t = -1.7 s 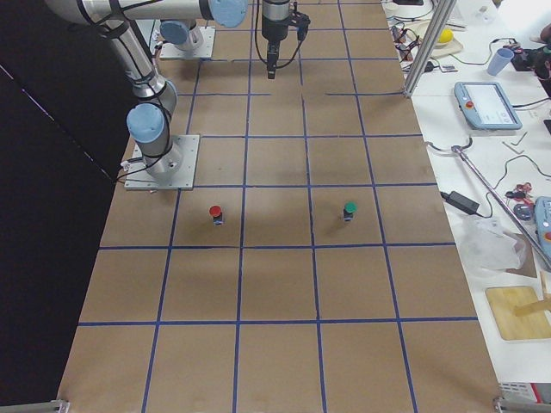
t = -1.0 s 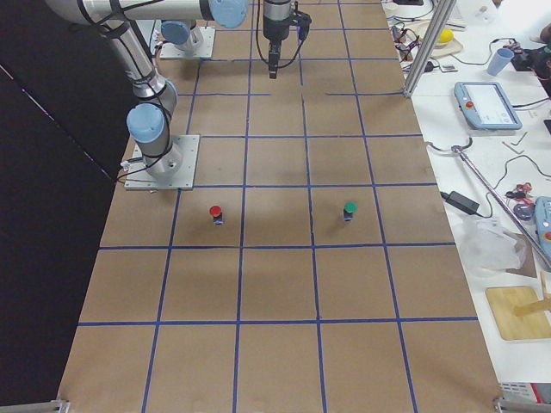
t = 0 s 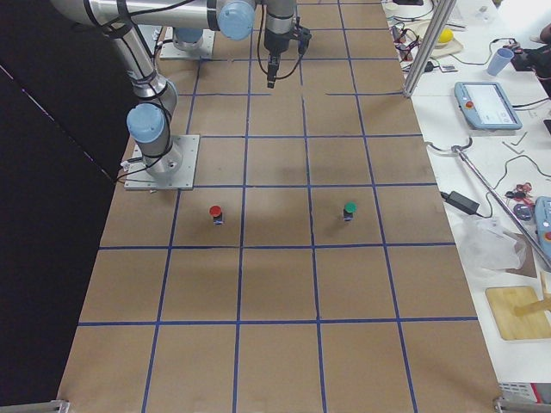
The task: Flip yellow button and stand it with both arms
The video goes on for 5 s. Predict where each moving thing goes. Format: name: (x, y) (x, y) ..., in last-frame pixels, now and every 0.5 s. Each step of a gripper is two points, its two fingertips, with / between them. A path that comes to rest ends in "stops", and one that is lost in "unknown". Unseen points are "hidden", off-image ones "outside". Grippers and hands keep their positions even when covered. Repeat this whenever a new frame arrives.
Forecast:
robot's left gripper: outside outside outside outside/(280, 3) (292, 3)/(278, 6) (292, 4)/(279, 8) (291, 5)/(280, 8) (289, 6)/(283, 8) (288, 4)/(282, 6) (284, 9)/(279, 9) (280, 20)/(276, 17)
robot's right gripper: (273, 71)/(270, 88) (277, 75)/(273, 92) (290, 82)/(286, 98) (294, 85)/(290, 101) (292, 86)/(287, 102) (288, 76)/(284, 92) (280, 71)/(275, 88) stops

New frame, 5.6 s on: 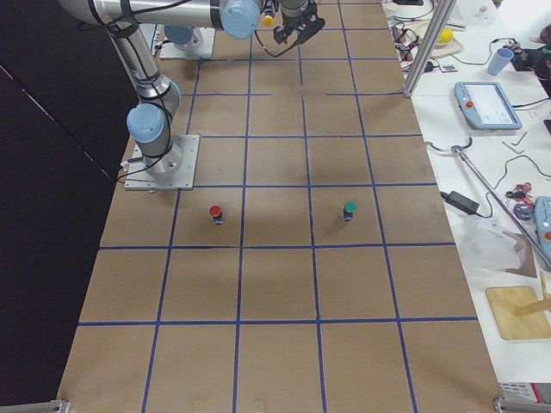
yellow push button: (268, 17) (268, 14) hidden hidden hidden hidden hidden hidden hidden (278, 59) (282, 95)
robot's left gripper: (274, 19)/(271, 11) (272, 13)/(270, 3) (273, 12)/(271, 2) (274, 10)/(272, 0) (275, 9)/outside (275, 9)/outside (275, 8)/outside (274, 9)/outside (275, 12)/outside (277, 11)/outside (282, 3)/outside
robot's right gripper: (304, 29)/(285, 46) (306, 26)/(282, 37) (299, 19)/(274, 29) (289, 13)/(265, 22) (287, 9)/(262, 17) (284, 7)/(261, 15) (280, 9)/(265, 14) (279, 10)/(268, 14) (279, 17)/(269, 21) (284, 56)/(276, 64) (289, 104)/(286, 113)

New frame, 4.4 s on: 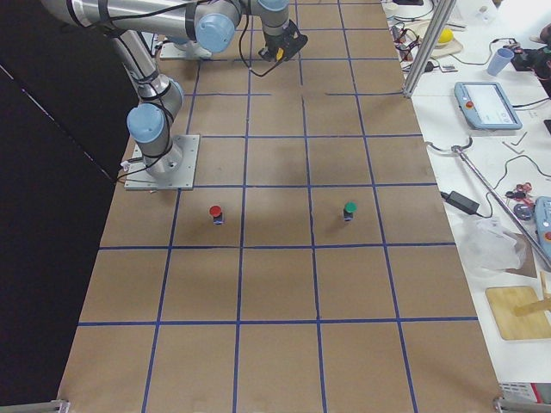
yellow push button: (277, 52) (281, 88) (285, 124) (287, 156) (286, 179) (285, 202) (285, 209) stops
robot's left gripper: (275, 13)/outside (281, 5)/outside outside outside outside outside outside outside outside outside outside
robot's right gripper: (283, 47)/(274, 55) (286, 95)/(283, 104) (294, 133)/(296, 143) (289, 161)/(295, 169) (288, 181)/(296, 188) (284, 196)/(292, 203) (282, 201)/(292, 206) (281, 202)/(291, 207) (278, 201)/(293, 211) (274, 195)/(291, 214) (271, 167)/(282, 189)

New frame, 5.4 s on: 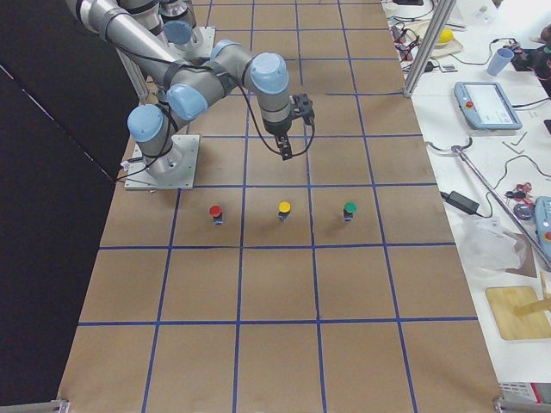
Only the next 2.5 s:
robot's right gripper: (277, 135)/(285, 158) (287, 96)/(288, 118) (289, 76)/(287, 95) (285, 66)/(281, 83) (284, 63)/(280, 79) (282, 51)/(279, 69)

